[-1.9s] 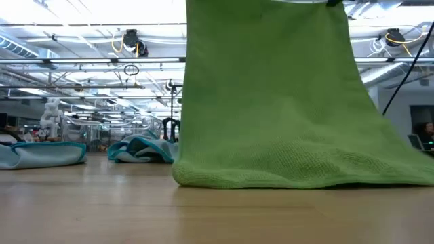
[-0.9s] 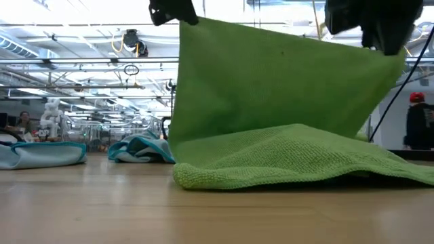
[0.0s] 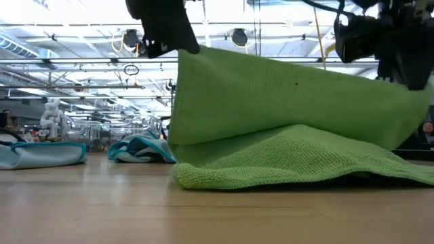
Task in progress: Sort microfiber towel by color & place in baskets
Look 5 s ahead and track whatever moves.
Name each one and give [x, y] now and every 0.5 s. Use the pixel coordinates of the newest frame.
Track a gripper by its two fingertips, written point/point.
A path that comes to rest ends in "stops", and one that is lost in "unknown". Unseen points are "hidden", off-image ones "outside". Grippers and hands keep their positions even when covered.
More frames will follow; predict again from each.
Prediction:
green microfiber towel: [290, 123] [291, 129] [292, 136] [295, 142] [295, 145] [295, 145] [297, 152] [295, 155] [293, 157] stops
robot's left gripper: [196, 54]/[196, 54] [196, 71]/[196, 70] [195, 88]/[195, 88] [197, 96]/[197, 96] [191, 112]/[191, 111] [198, 107]/[199, 98] [188, 106]/[192, 83] [218, 79]/[227, 54] [231, 80]/[243, 59] [201, 103]/[211, 92] [185, 127]/[185, 112]
robot's right gripper: [423, 91]/[422, 92] [428, 115]/[428, 116] [424, 114]/[423, 115] outside outside outside outside outside outside [422, 14]/[421, 75] [385, 31]/[395, 82]

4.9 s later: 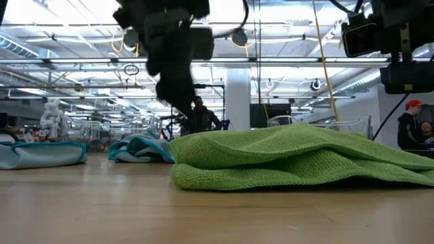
green microfiber towel: [293, 158] [293, 158] [292, 158] [288, 156] [278, 150] [275, 149] stops
robot's left gripper: [192, 119]/[194, 102] [178, 138]/[170, 122] [185, 152]/[184, 140] [187, 137]/[187, 137] [213, 92]/[213, 91] [220, 86]/[220, 85] [219, 84]/[220, 83] [219, 81]/[219, 81] [217, 84]/[217, 84] stops
robot's right gripper: [392, 29]/[399, 81] [354, 51]/[374, 92] [339, 35]/[348, 78] [356, 34]/[350, 79] [266, 19]/[260, 56] [258, 56]/[243, 88] [244, 61]/[226, 90] [233, 62]/[217, 92] [231, 64]/[211, 99] [227, 72]/[216, 92] [228, 90]/[221, 101]

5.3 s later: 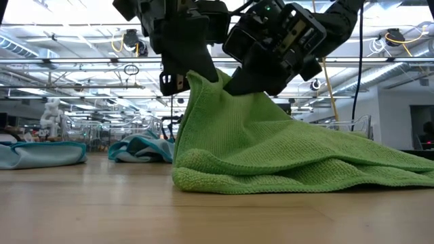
green microfiber towel: [274, 148] [274, 147] [272, 145] [272, 143] [275, 142] [279, 139] [276, 120] [263, 69] [244, 42] [231, 65] [219, 99]
blue towel with white tags: hidden hidden hidden hidden hidden hidden hidden [262, 155] [267, 153] [276, 153] [283, 155]
robot's left gripper: [217, 85]/[217, 84] [197, 108]/[207, 93] [138, 122]/[162, 100] [163, 146]/[190, 109] [189, 166]/[214, 132] [214, 154]/[223, 137] [192, 130]/[193, 129] outside outside outside [158, 54]/[158, 53]
robot's right gripper: [223, 89]/[223, 90] [223, 87]/[223, 87] [222, 81]/[222, 81] [221, 82]/[221, 82] [216, 88]/[216, 88] [216, 88]/[216, 88] [226, 65]/[226, 65] outside outside outside [236, 69]/[236, 69]

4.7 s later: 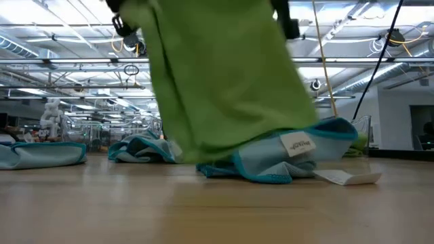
green microfiber towel: [225, 75] [216, 115] [229, 131] [233, 135] [229, 133] [224, 130] [223, 130] [222, 130] [225, 123] [234, 100] [241, 75]
robot's left gripper: [149, 3]/[149, 2] [165, 72]/[165, 71] [192, 113]/[192, 113] [197, 116]/[197, 116] [200, 111]/[200, 110] [195, 108]/[195, 108] [195, 107]/[195, 107] [195, 108]/[194, 108] [192, 112]/[192, 112] [189, 51]/[189, 51] outside
robot's right gripper: [231, 6]/[231, 6] [238, 83]/[238, 83] [264, 124]/[264, 125] [269, 111]/[274, 121] [232, 97]/[235, 112] [237, 105]/[236, 124] [221, 110]/[224, 137] [218, 110]/[216, 125] [218, 102]/[218, 102] [240, 43]/[240, 43] outside

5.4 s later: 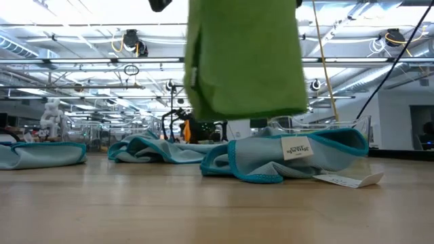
green microfiber towel: [245, 51] [255, 66] [265, 82] [279, 84] [299, 52] [264, 88] [239, 120] [234, 131] [237, 130] [243, 130] [246, 129]
robot's left gripper: outside outside [217, 3]/[217, 2] [220, 5]/[220, 4] outside [220, 31]/[221, 30] [213, 89]/[213, 88] [206, 109]/[207, 109] [211, 101]/[211, 100] [214, 107]/[214, 107] [219, 103]/[219, 103]
robot's right gripper: outside outside outside [297, 1]/[297, 1] outside [292, 32]/[292, 32] [262, 92]/[262, 92] [258, 108]/[258, 108] [275, 121]/[275, 121] [292, 118]/[292, 118] [306, 124]/[306, 124]

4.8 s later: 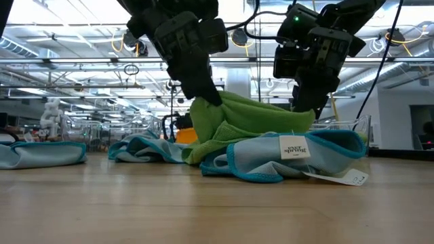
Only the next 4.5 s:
green microfiber towel: [245, 129] [247, 129] [248, 132] [249, 137] [250, 140] [250, 140] [250, 140] [243, 142] [239, 143] [239, 144]
robot's left gripper: [218, 104]/[218, 103] [222, 101]/[222, 100] [230, 96]/[228, 87] [230, 100]/[234, 88] [256, 58]/[258, 54] [276, 102]/[277, 101] [265, 125]/[265, 125] [256, 149]/[256, 149] [254, 156]/[255, 156] [253, 157]/[254, 157]
robot's right gripper: [300, 120]/[300, 120] [313, 129]/[313, 131] [317, 124]/[315, 131] [330, 103]/[329, 126] [317, 107]/[333, 134] [308, 133]/[334, 164] [292, 142]/[320, 174] [282, 142]/[305, 174] [280, 151]/[297, 174] [277, 153]/[281, 161]

